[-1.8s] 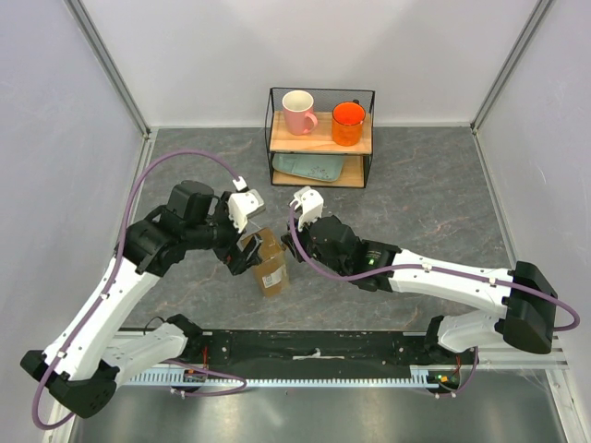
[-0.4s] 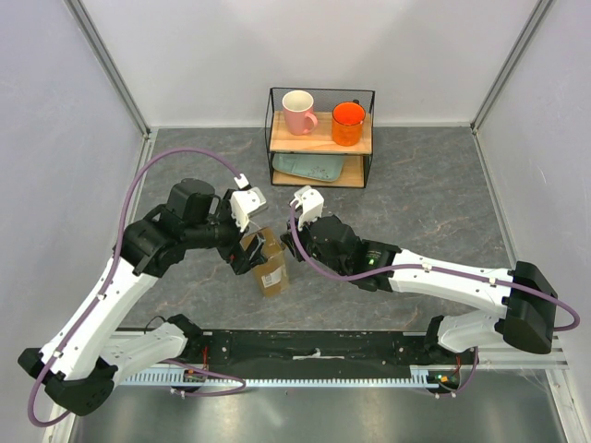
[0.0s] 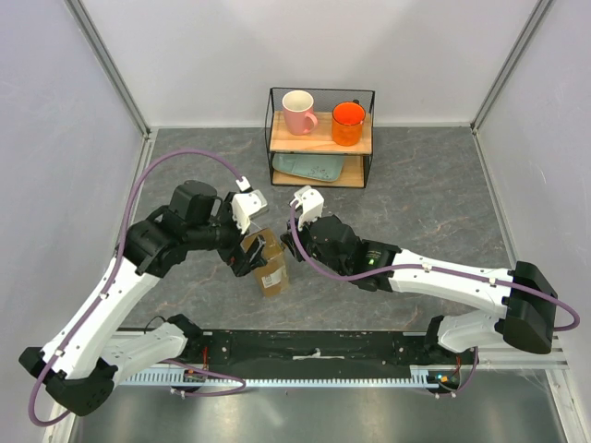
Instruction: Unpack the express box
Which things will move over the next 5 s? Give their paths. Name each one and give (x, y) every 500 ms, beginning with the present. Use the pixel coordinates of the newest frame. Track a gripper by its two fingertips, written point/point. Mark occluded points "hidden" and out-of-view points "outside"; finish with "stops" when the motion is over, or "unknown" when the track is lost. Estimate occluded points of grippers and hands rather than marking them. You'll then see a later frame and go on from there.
brown cardboard box: (267, 262) (267, 262) (267, 262) (267, 262) (267, 262) (269, 265) (274, 271) (279, 277) (281, 280) stops
yellow utility knife: hidden hidden hidden hidden hidden hidden hidden (330, 232) (318, 237) (305, 246) (292, 254)
robot's left gripper: (250, 232)/(267, 260) (249, 236)/(267, 264) (253, 237)/(269, 265) (256, 239)/(272, 266) (258, 243)/(273, 270) (263, 243)/(276, 268) (263, 245)/(274, 268) (273, 255)/(279, 275) (269, 254)/(277, 269) (268, 259)/(275, 273) (270, 261)/(275, 277)
robot's right gripper: (283, 235)/(287, 232) (283, 235)/(287, 232) (283, 236)/(287, 233) (280, 237)/(284, 234) (281, 240)/(284, 237) (280, 243)/(284, 240) (299, 239)/(303, 236) (321, 223)/(325, 221) (295, 247)/(299, 243) (277, 252)/(281, 248) (277, 252)/(281, 248)

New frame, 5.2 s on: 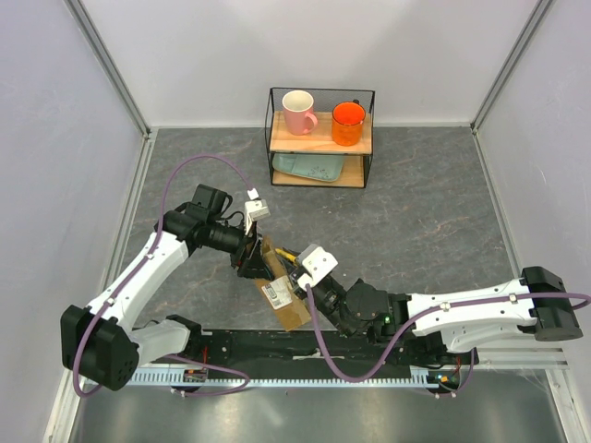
yellow utility knife: (288, 257) (286, 258) (285, 258) (286, 258) (287, 259) (287, 259) (287, 260) (288, 261) (287, 265) (287, 271) (288, 273)
robot's right gripper: (277, 252)/(281, 248) (274, 254)/(279, 250) (275, 253)/(279, 249) (275, 253)/(280, 249) (276, 252)/(280, 248) (275, 252)/(280, 248) (278, 256)/(282, 253) (278, 260)/(282, 256) (279, 263)/(284, 260) (281, 272)/(286, 269) (291, 286)/(294, 284)

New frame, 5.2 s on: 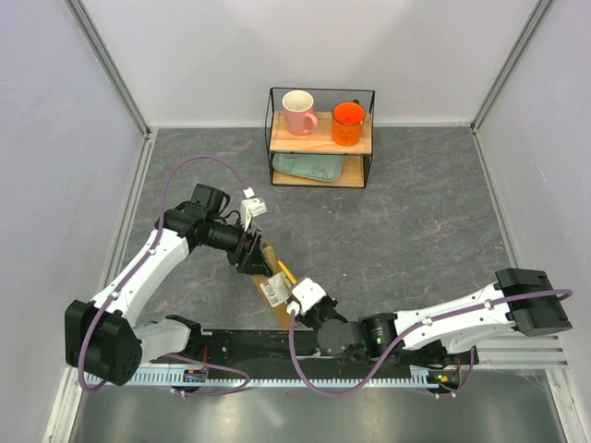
brown cardboard box: (276, 285) (276, 276) (275, 274) (274, 273) (275, 275) (275, 262) (275, 239) (269, 243) (267, 241) (265, 237) (263, 235)
yellow utility knife: (288, 273) (288, 269) (288, 268) (287, 267) (268, 284) (266, 329) stops
robot's left gripper: (265, 260)/(272, 273) (267, 253)/(275, 269) (267, 252)/(276, 270) (267, 252)/(276, 270) (270, 255)/(278, 273) (269, 253)/(278, 271) (263, 211)/(277, 232) (262, 219)/(278, 246) (265, 207)/(282, 236) (261, 185)/(280, 216) (235, 169)/(261, 202)
robot's right gripper: (293, 285)/(295, 282) (290, 277)/(293, 275) (288, 275)/(291, 273) (286, 272)/(289, 270) (270, 277)/(277, 270) (273, 273)/(278, 268) (299, 271)/(304, 267) (308, 271)/(313, 268) (298, 291)/(308, 282) (269, 323)/(276, 312) (257, 332)/(262, 322)

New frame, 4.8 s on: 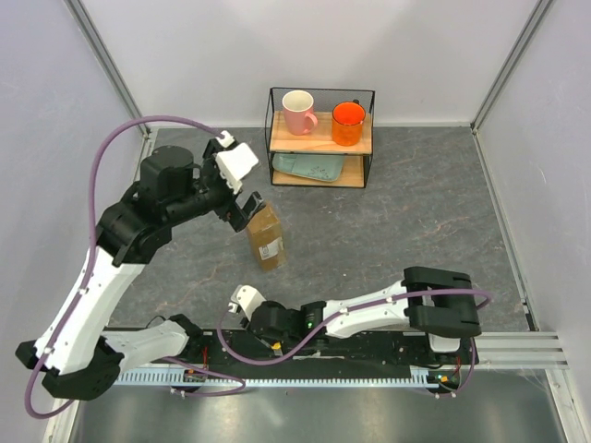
yellow utility knife: (270, 329) (270, 329) (270, 329) (270, 329) (272, 332) (276, 335) (276, 334) (273, 331) (271, 326) (279, 304) (288, 281)
robot's left gripper: (241, 169)/(266, 202) (228, 172)/(256, 204) (228, 173)/(255, 206) (228, 174)/(255, 207) (230, 175)/(256, 208) (231, 179)/(257, 212) (234, 181)/(259, 214) (234, 181)/(259, 214) (235, 181)/(259, 214) (238, 182)/(262, 215) (266, 221)/(269, 259)
robot's right gripper: (255, 330)/(260, 319) (258, 332)/(262, 326) (257, 319)/(262, 312) (264, 322)/(268, 317) (266, 326)/(275, 315) (276, 330)/(285, 305) (291, 336)/(291, 308) (285, 335)/(284, 312) (284, 332)/(283, 324) (285, 301)/(287, 294) (290, 287)/(292, 279)

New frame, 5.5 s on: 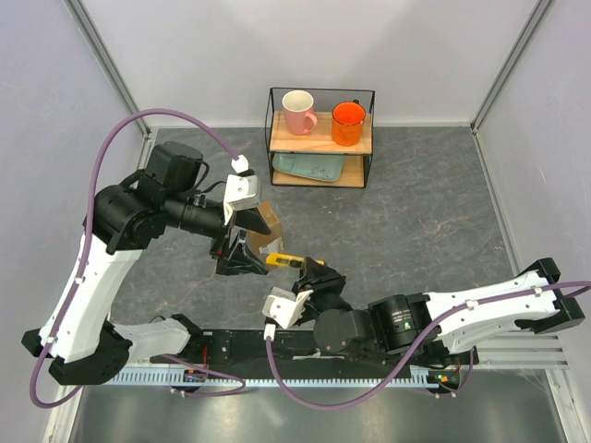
yellow utility knife: (295, 261) (303, 250) (300, 256) (301, 259) (303, 251) (305, 243) (314, 207) (299, 186) (285, 164) (285, 160) (288, 164)
robot's left gripper: (272, 233)/(270, 269) (271, 234)/(269, 269) (270, 237)/(268, 270) (276, 239)/(273, 263) (275, 251)/(275, 251) (279, 245)/(279, 245) (284, 205)/(284, 205) (267, 174)/(267, 174) (255, 173)/(255, 173) (257, 175)/(257, 175) (265, 182)/(265, 182)
robot's right gripper: (302, 266)/(305, 258) (308, 253)/(311, 246) (305, 261)/(307, 254) (304, 260)/(305, 255) (305, 252)/(306, 247) (305, 246)/(310, 238) (347, 220)/(388, 183) (312, 159)/(355, 133) (338, 97)/(345, 79) (309, 173)/(305, 146) (280, 180)/(282, 158)

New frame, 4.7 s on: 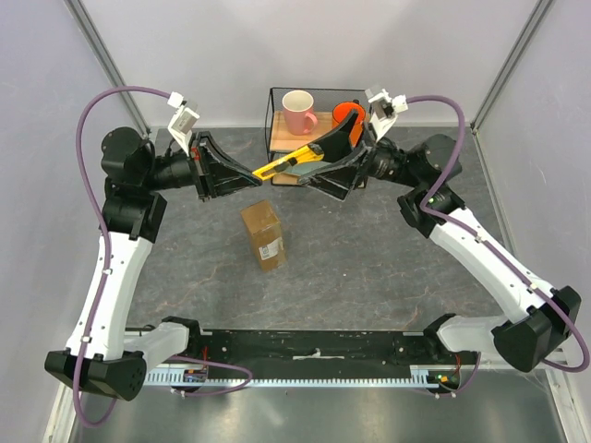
yellow utility knife: (288, 162) (288, 166) (287, 165) (300, 172) (324, 186) (335, 192) (334, 193) stops
robot's left gripper: (261, 179)/(261, 179) (266, 184)/(266, 184) (265, 185)/(265, 185) (263, 179)/(266, 200) (256, 199)/(270, 226) (255, 199)/(272, 228) (257, 201)/(273, 230) (258, 202)/(274, 231) (258, 201)/(273, 231) (253, 201)/(269, 231) (253, 205)/(269, 233)
robot's right gripper: (300, 177)/(299, 150) (276, 176)/(279, 156) (267, 171)/(269, 161) (271, 177)/(272, 174) (321, 181)/(324, 177) (321, 192)/(324, 188) (321, 193)/(323, 189) stops

